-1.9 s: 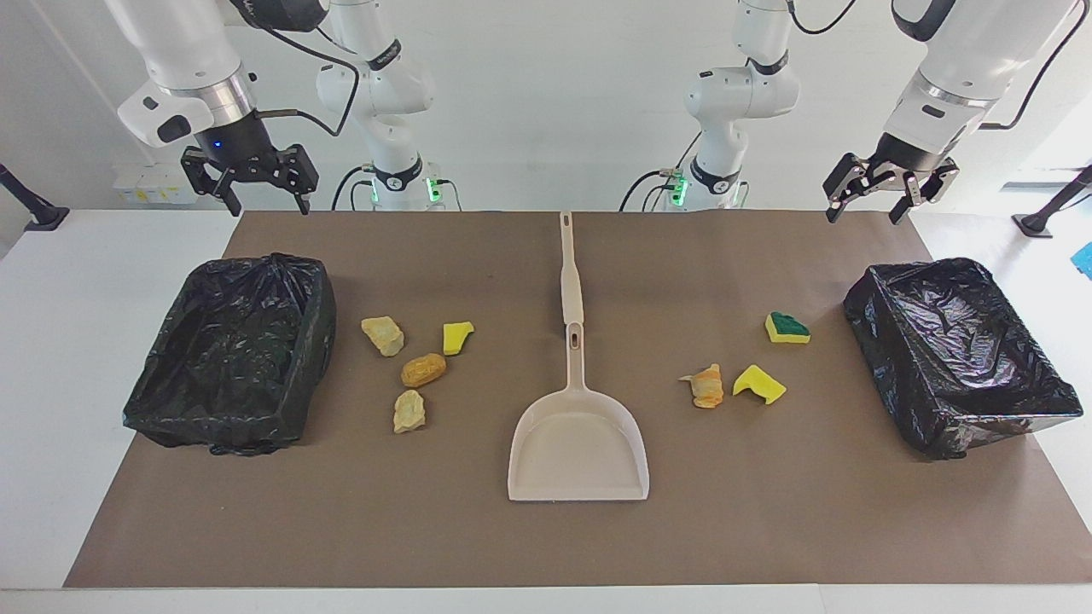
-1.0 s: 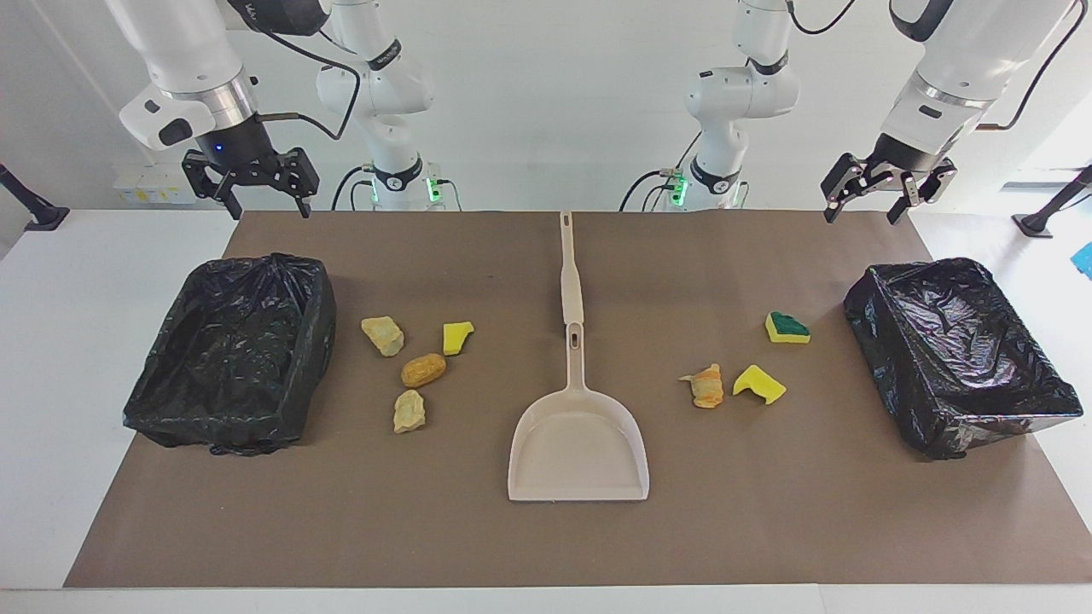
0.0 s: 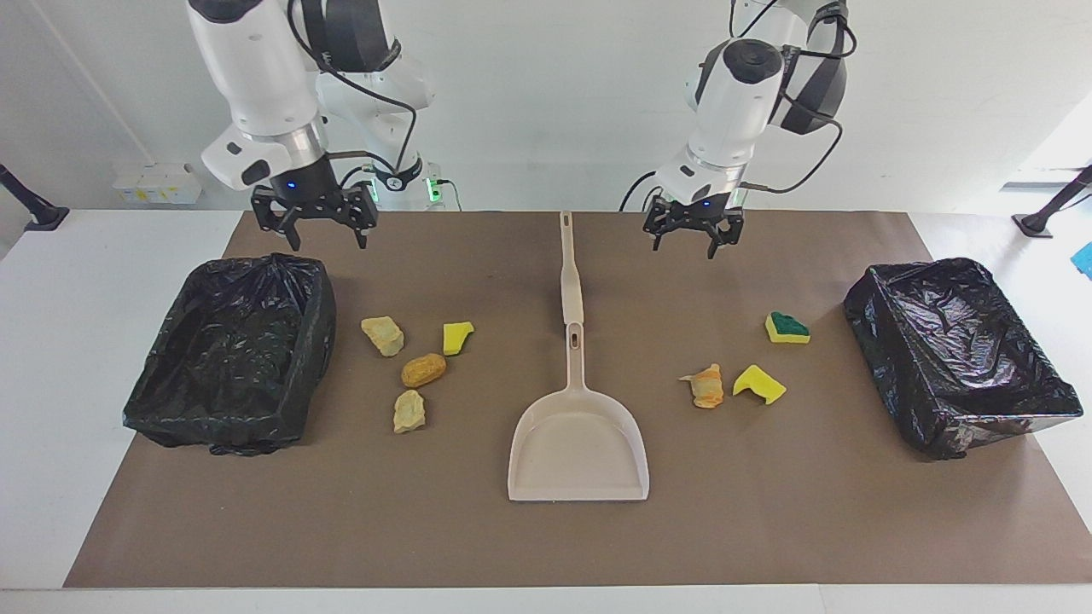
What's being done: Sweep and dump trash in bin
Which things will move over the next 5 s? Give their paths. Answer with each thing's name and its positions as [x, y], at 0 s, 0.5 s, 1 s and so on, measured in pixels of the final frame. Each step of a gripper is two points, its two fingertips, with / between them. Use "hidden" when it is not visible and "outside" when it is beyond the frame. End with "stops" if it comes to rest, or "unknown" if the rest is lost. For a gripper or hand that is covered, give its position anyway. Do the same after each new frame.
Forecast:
beige dustpan: [578, 437] [578, 437] [578, 437] [578, 437] [578, 437] [580, 438] [585, 440] [583, 401] [570, 360] [587, 354] [604, 357]
beige hand brush: [570, 276] [570, 276] [570, 276] hidden hidden [650, 278] [714, 297] [795, 300] [810, 300] [797, 325] [765, 352]
green and yellow sponge: [787, 327] [787, 327] [787, 327] [787, 327] [787, 327] [787, 327] [787, 327] [787, 327] [787, 327] [773, 343] [740, 360]
large yellow sponge piece: [759, 384] [759, 384] [759, 384] [759, 384] [759, 384] [759, 384] [759, 384] [759, 384] [759, 384] [759, 384] [736, 388]
robot's left gripper: [655, 249]/[705, 256] [573, 251]/[617, 259] [541, 242]/[581, 250] [550, 250]/[577, 254] [569, 258]/[580, 260] [617, 245]/[629, 244] [690, 261]/[702, 259] [772, 275]/[784, 270] [782, 269]/[793, 263] [764, 295]/[776, 290] [751, 326]/[764, 324]
robot's right gripper: [300, 247]/[362, 246] [399, 305]/[456, 304] [474, 334]/[528, 331] [529, 341]/[579, 337] [542, 349]/[590, 345] [550, 357]/[587, 353] [555, 360]/[571, 357] [525, 339]/[540, 331] [488, 313]/[494, 299] [510, 335]/[515, 321] [529, 333]/[534, 320]

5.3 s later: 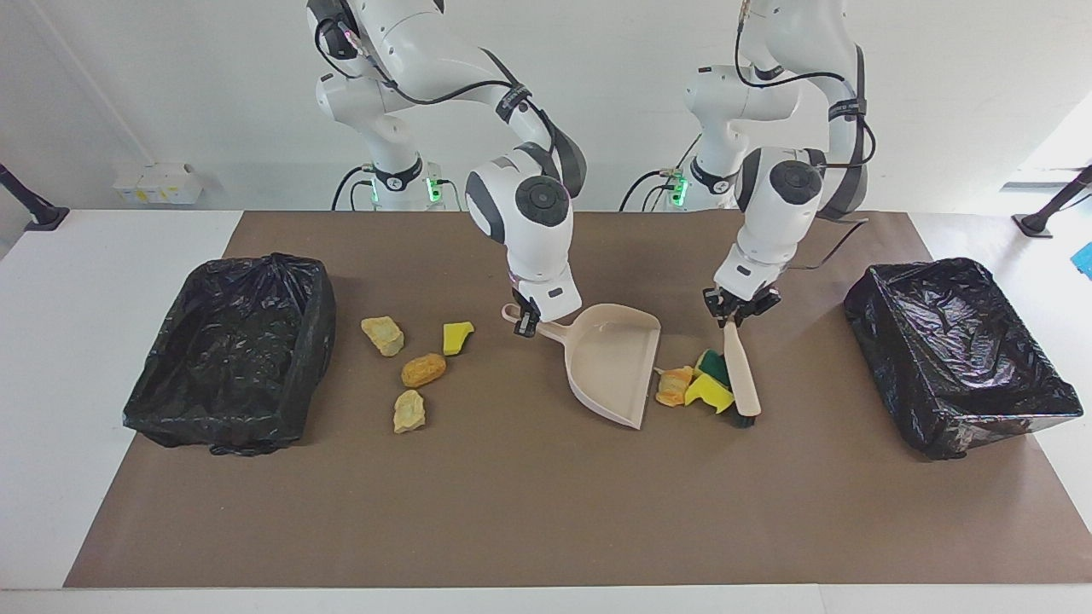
beige dustpan: [606, 358] [606, 360] [604, 361] [594, 374] [526, 396] [381, 386] [246, 359] [190, 333] [178, 319] [168, 308] [135, 281]
beige hand brush: [739, 363] [657, 344] [640, 329] [686, 340] [701, 374] [655, 336] [615, 284] [607, 264] stops
green and yellow sponge: [715, 367] [638, 357] [609, 360] [604, 372] [539, 394] [397, 384] [264, 357] [208, 330] [216, 323] [251, 326] [254, 326]
large yellow sponge piece: [710, 392] [645, 397] [620, 406] [604, 422] [520, 449] [363, 442] [225, 412] [182, 378] [200, 368] [234, 372] [229, 369]
orange croissant piece: [674, 385] [614, 372] [585, 368] [573, 376] [501, 393] [360, 383] [226, 356] [170, 333] [187, 332] [236, 342] [268, 350]
robot's left gripper: [724, 326]/[736, 325] [651, 310]/[664, 312] [622, 295]/[634, 297] [689, 292]/[703, 293] [696, 340]/[709, 342] [637, 300]/[650, 300] [597, 247]/[608, 247] [590, 235]/[601, 234] [592, 236]/[603, 236] [592, 244]/[610, 243] [609, 252]/[650, 246]
robot's right gripper: [529, 333]/[534, 320] [528, 334]/[533, 320] [527, 334]/[532, 321] [520, 336]/[527, 323] [443, 342]/[456, 329] [299, 323]/[315, 310] [166, 302]/[184, 289] [77, 264]/[94, 251] [73, 281]/[86, 266] [50, 274]/[60, 258] [8, 239]/[20, 223]

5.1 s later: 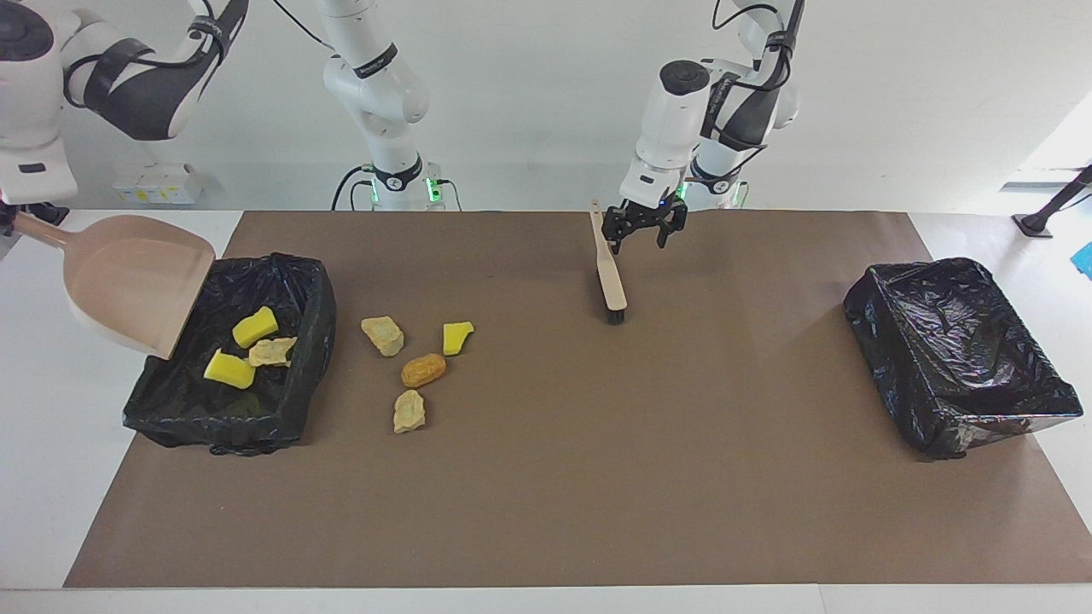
beige dustpan: [131, 278] [219, 301] [345, 343] [413, 360] [414, 361] [421, 372] [452, 403] [522, 412] [589, 422] [608, 436] [606, 442]
robot's left gripper: [615, 254]/[657, 247] [688, 260]/[735, 257] [772, 246]/[826, 249] [811, 223]/[868, 228] stops
robot's right gripper: [3, 231]/[16, 216] [80, 248]/[94, 234] [300, 276]/[317, 266] [309, 277]/[327, 267] [309, 277]/[327, 267] [364, 291]/[382, 283] [386, 315]/[404, 307] [493, 321]/[511, 316] [575, 331]/[592, 329] [587, 357]/[603, 356] [575, 344]/[618, 340]

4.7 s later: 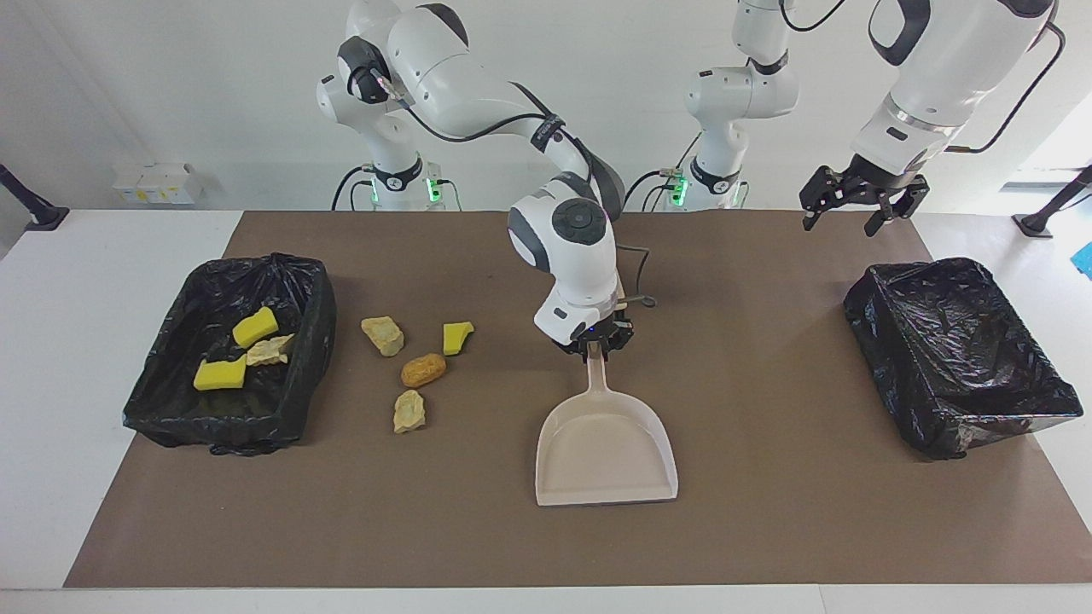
beige hand brush: [609, 269] [609, 269] [609, 269] [609, 269] [609, 269] [609, 269] [598, 267] [511, 263] [437, 280] [373, 304] [395, 318]
pale bread wedge: [382, 334] [382, 334] [382, 334] [382, 334] [382, 334] [382, 334] [382, 334] [382, 334] [384, 334] [385, 334] [411, 336]
robot's left gripper: [810, 226]/[868, 230] [806, 225]/[863, 230] [789, 233]/[847, 240] [733, 282]/[791, 292] [646, 345]/[700, 355] [604, 355]/[655, 362] [589, 357]/[639, 359] [568, 365]/[613, 366] [577, 360]/[605, 360] [588, 363]/[604, 363] [630, 355]/[647, 357]
robot's right gripper: [586, 360]/[604, 358] [563, 316]/[614, 312] [573, 247]/[618, 237] [577, 241]/[615, 230] [575, 230]/[612, 218] [589, 233]/[607, 227] [586, 234]/[597, 231] [501, 206]/[514, 206] [381, 246]/[395, 248] [355, 258]/[369, 259] [389, 271]/[402, 272]

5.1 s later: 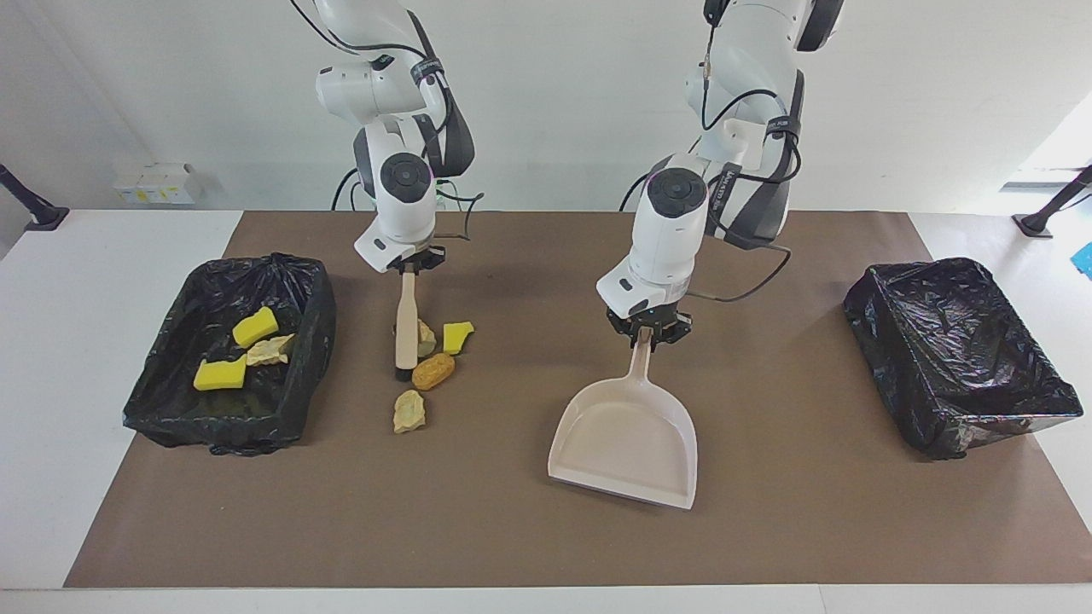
beige dustpan: [626, 437] [604, 393] [593, 352] [600, 335] [596, 315] [585, 319] [579, 324] [576, 329] [580, 339] [583, 347] [575, 339]
beige hand brush: [406, 321] [458, 313] [456, 312] [435, 292] [459, 274] [491, 287] [536, 288] [517, 296] [445, 342] [394, 410] [438, 392]
pale bread wedge: [420, 336] [480, 333] [500, 327] [502, 326] [502, 326] [510, 331] [563, 336] [570, 342] [572, 352] [578, 362] [572, 354]
small yellow sponge piece: [457, 336] [503, 326] [526, 304] [531, 295] [526, 292] [515, 295] [591, 313] [592, 317] [595, 325] [598, 331] [589, 322]
brown bread roll: [433, 370] [469, 381] [472, 382] [473, 382] [473, 382] [473, 382] [473, 382] [473, 382] [473, 382] [473, 382] [485, 380]
pale bread chunk: [409, 411] [409, 411] [409, 411] [409, 411] [409, 411] [409, 411] [409, 411] [409, 411] [409, 411] [412, 410] [444, 393]
robot's left gripper: [635, 345]/[652, 348] [647, 316]/[661, 325] [658, 303]/[666, 316] [675, 305]/[679, 318] [667, 286]/[671, 298] [653, 285]/[659, 296] [649, 290]/[655, 301] [645, 296]/[650, 307] [654, 308]/[661, 319] [649, 301]/[658, 312] [639, 292]/[648, 302]
robot's right gripper: [404, 271]/[417, 272] [455, 268]/[467, 267] [460, 257]/[473, 256] [424, 239]/[438, 239] [443, 225]/[455, 224] [480, 242]/[492, 241] [529, 241]/[541, 240] [521, 235]/[534, 233] [407, 284]/[421, 283] [364, 354]/[378, 352] [414, 337]/[428, 334]

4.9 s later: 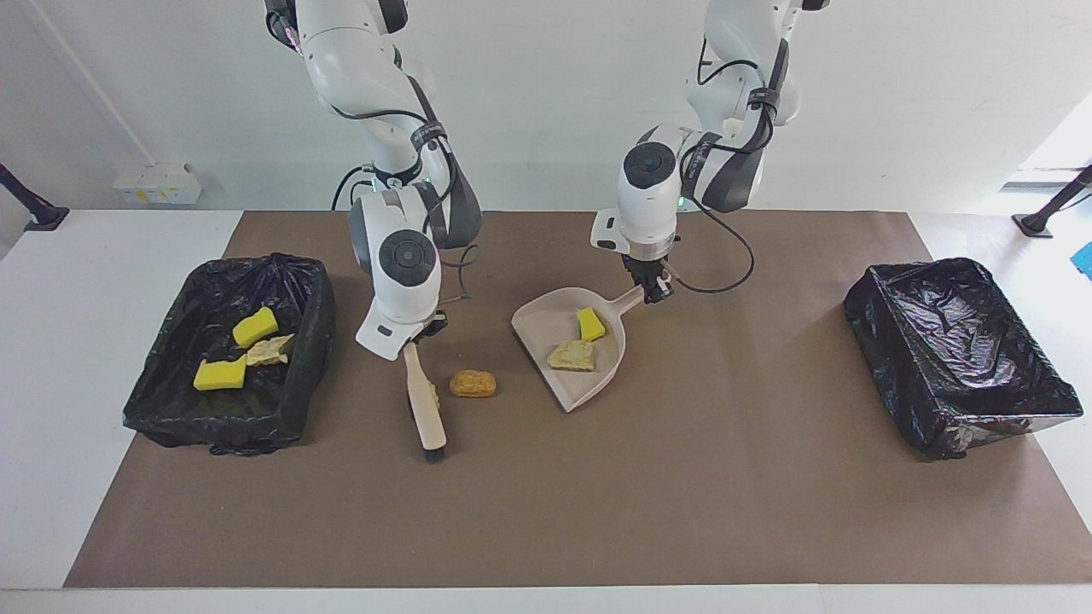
beige dustpan: [577, 339] [570, 338] [569, 343] [564, 347] [565, 351] [589, 359] [656, 353] [730, 344] [822, 316] [910, 277] [969, 276]
beige hand brush: [423, 399] [501, 362] [533, 325] [516, 286] [498, 275] [498, 272] [527, 274] [560, 278] stops
pale bread wedge: [572, 355] [572, 352] [585, 349] [580, 351] [580, 356] [606, 364] [673, 360] [747, 354] [836, 330] [925, 290] [983, 287]
small yellow sponge piece: [590, 322] [585, 321] [577, 318] [568, 323] [568, 327] [594, 333] [658, 326] [727, 317] [816, 292] [905, 256] [968, 253]
brown bread roll: [473, 382] [536, 369] [562, 348] [547, 353] [546, 358] [570, 364] [635, 357] [706, 348] [797, 317] [884, 276] [936, 275]
pale bread chunk: [428, 401] [509, 359] [544, 327] [538, 324] [534, 330] [558, 335] [621, 326] [690, 313] [781, 285] [870, 249] [927, 249]
robot's left gripper: [639, 292]/[648, 302] [635, 290]/[643, 301] [632, 298]/[640, 309] [629, 306]/[637, 316] [631, 311]/[639, 322] [661, 321]/[669, 332] [714, 314]/[723, 328] [803, 309]/[814, 323] [901, 296]/[913, 310] [994, 249]/[1006, 262] [1072, 238]/[1083, 251]
robot's right gripper: [400, 344]/[414, 341] [478, 311]/[491, 307] [522, 270]/[534, 266] [502, 231]/[515, 229] [487, 221]/[500, 220] [488, 215]/[501, 215] [534, 223]/[547, 222] [567, 232]/[579, 232] [558, 238]/[569, 237] [552, 242]/[570, 240] [522, 269]/[565, 266]

